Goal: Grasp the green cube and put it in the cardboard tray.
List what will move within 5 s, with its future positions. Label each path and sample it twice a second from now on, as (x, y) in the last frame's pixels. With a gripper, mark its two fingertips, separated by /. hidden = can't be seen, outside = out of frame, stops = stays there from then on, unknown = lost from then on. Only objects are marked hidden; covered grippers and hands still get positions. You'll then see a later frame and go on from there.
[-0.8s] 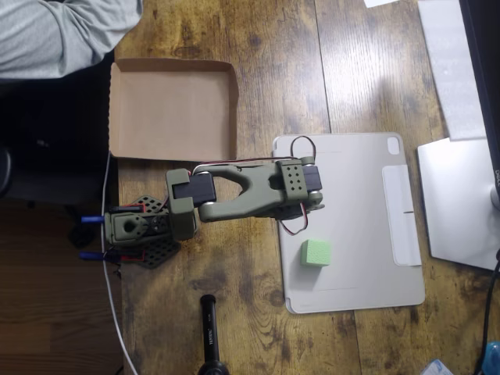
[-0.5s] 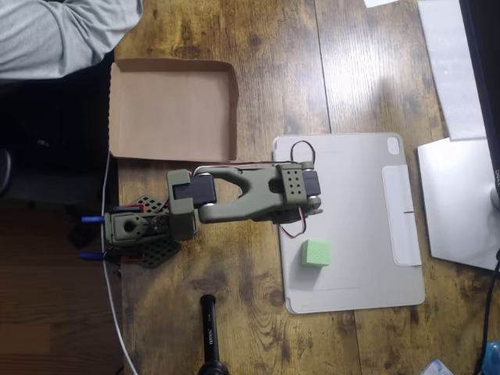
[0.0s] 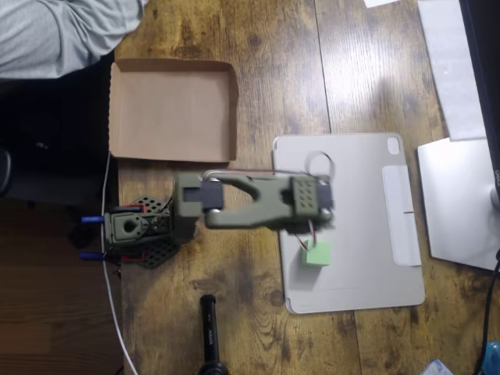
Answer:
green cube: (316, 253) (316, 253) (316, 253) (316, 253) hidden hidden hidden hidden (305, 219) (275, 177) (279, 158)
gripper: (241, 224)/(241, 224) (275, 246)/(275, 246) (297, 253)/(310, 257) (299, 254)/(325, 261) (285, 249)/(312, 257) (284, 248)/(312, 256) (289, 250)/(306, 255) (291, 251)/(304, 254) (283, 229)/(298, 232) (257, 186)/(276, 186) (210, 141)/(230, 132)

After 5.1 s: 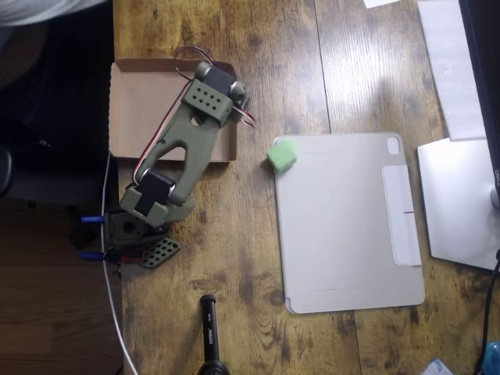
green cube: (282, 155) (278, 160) hidden (276, 158) (267, 165) (255, 174) (252, 177) hidden hidden (215, 145) (215, 145)
gripper: (209, 140)/(230, 130) (239, 179)/(260, 175) (250, 175)/(277, 170) (235, 161)/(262, 153) (229, 173)/(253, 166) (233, 182)/(259, 174) (235, 186)/(247, 181) (198, 133)/(207, 125) (200, 147)/(220, 134) (229, 203)/(237, 202) (226, 213)/(232, 214)

